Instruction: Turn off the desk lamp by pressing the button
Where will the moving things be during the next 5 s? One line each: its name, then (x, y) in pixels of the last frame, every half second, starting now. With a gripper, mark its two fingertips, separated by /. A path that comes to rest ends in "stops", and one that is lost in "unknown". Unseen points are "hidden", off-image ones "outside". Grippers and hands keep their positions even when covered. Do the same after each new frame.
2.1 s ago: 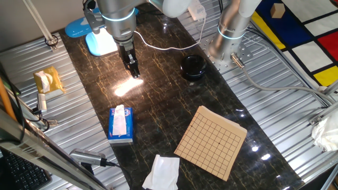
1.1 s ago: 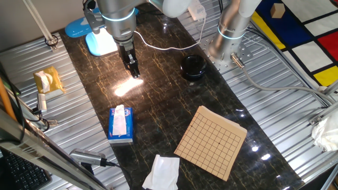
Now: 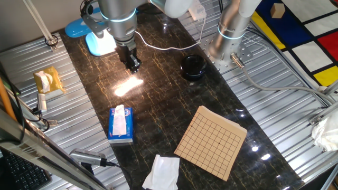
gripper: (134, 74)/(127, 67) (131, 71)/(131, 70) (131, 70)/(131, 70) (131, 71)/(131, 71) (131, 73)/(131, 73) (124, 71)/(124, 71) (118, 63)/(118, 63) (116, 60)/(116, 60) (113, 60)/(113, 60) (114, 56)/(114, 56) (113, 56)/(113, 56)

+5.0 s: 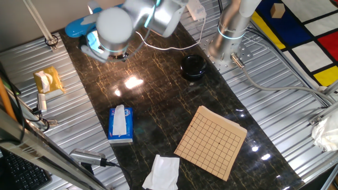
gripper: (113, 56)/(113, 56) (113, 56)/(113, 56) (113, 55)/(113, 55) (113, 55)/(113, 55) (113, 55)/(113, 55) (113, 55)/(113, 55) (112, 54)/(112, 54) (112, 52)/(112, 52) (110, 51)/(110, 51) (110, 50)/(110, 50) (109, 48)/(109, 48)

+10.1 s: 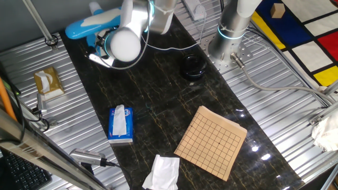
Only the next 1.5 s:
gripper: (106, 47)/(106, 47) (108, 49)/(108, 49) (113, 53)/(113, 53) (117, 55)/(117, 55)

